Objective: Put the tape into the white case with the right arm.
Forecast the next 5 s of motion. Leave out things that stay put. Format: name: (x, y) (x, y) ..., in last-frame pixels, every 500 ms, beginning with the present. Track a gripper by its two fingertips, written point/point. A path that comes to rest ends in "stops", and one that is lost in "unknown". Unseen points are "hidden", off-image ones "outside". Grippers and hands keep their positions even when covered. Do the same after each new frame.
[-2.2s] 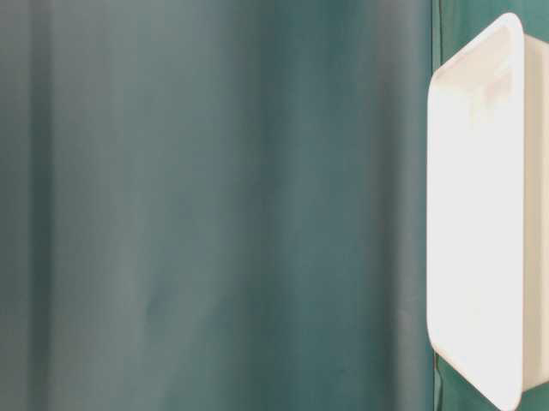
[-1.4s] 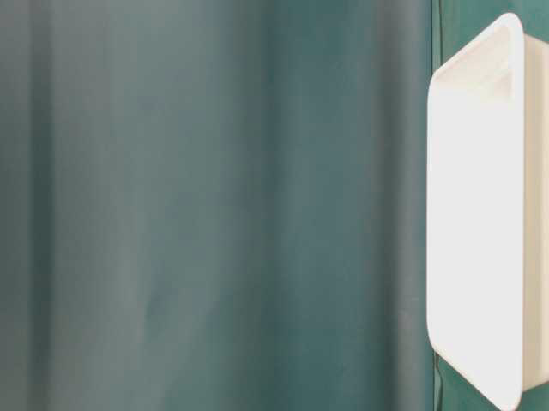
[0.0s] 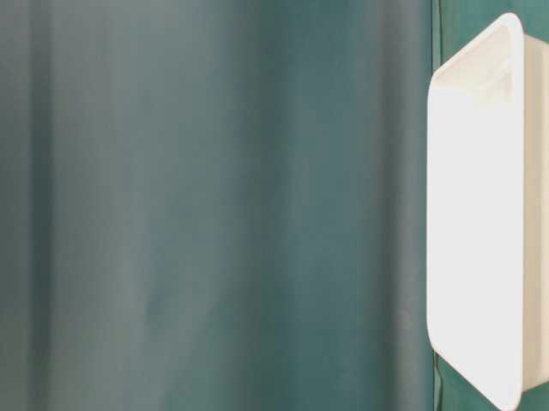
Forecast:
yellow tape roll: hidden hidden hidden hidden hidden hidden hidden hidden hidden (506, 257) (475, 243)
robot's right gripper: outside outside/(479, 36) outside outside outside outside outside outside outside outside (439, 246)/(436, 242)

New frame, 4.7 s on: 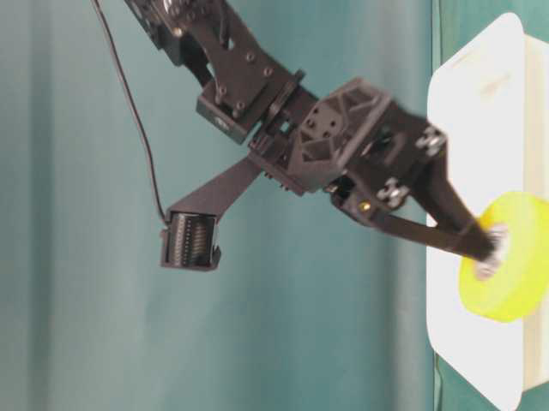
yellow tape roll: (506, 257) (453, 233) (417, 220) (412, 248) (409, 270) (447, 288) (474, 296) stops
robot's right gripper: (487, 253)/(483, 250) (420, 234)/(418, 230) (401, 211)/(399, 207) (404, 252)/(402, 248) (395, 265)/(393, 261) (387, 286)/(380, 272) (406, 280)/(391, 253) (419, 137)/(402, 125) (431, 74)/(414, 70) outside/(459, 25) outside

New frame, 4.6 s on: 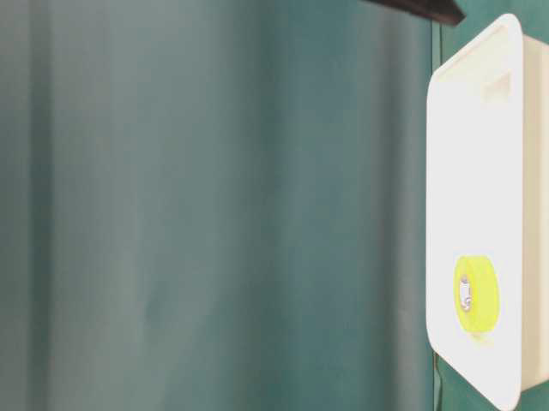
robot's right gripper: outside/(468, 7) outside outside outside outside outside outside outside outside outside outside/(546, 109)

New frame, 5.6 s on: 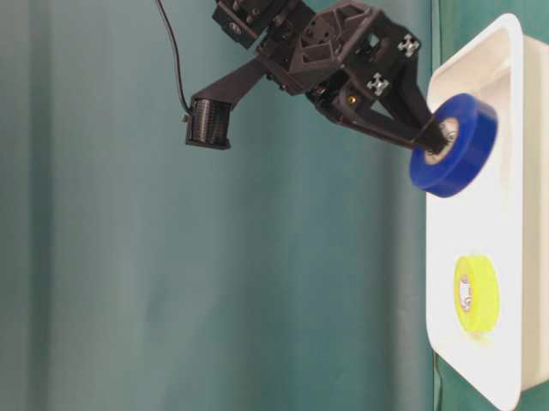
blue tape roll: (454, 146) (448, 157) (450, 179) (451, 202) (503, 217) stops
robot's right gripper: (437, 148)/(433, 147) (443, 151)/(440, 149) (436, 213)/(433, 210) (434, 211)/(431, 208) (449, 213)/(430, 196) (439, 109)/(421, 103) outside outside outside outside outside

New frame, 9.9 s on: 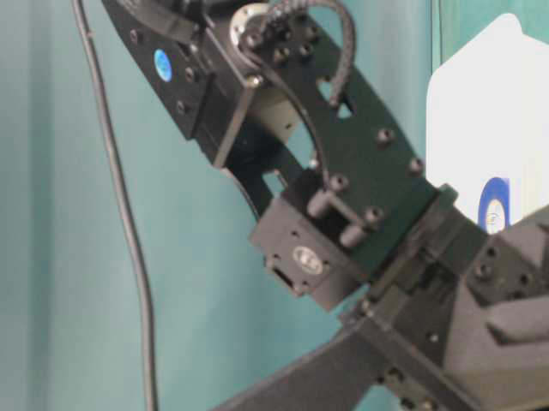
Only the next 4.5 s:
teal green tape roll: hidden (504, 409) (473, 390) (445, 359) (456, 323) (467, 318) (495, 315) (510, 313) stops
robot's right gripper: outside outside (481, 409)/(474, 404) (463, 376)/(457, 371) (471, 340)/(465, 335) (483, 335)/(477, 331) (504, 349)/(463, 321) (507, 347)/(468, 321) (478, 214)/(441, 205) (481, 36)/(448, 46)

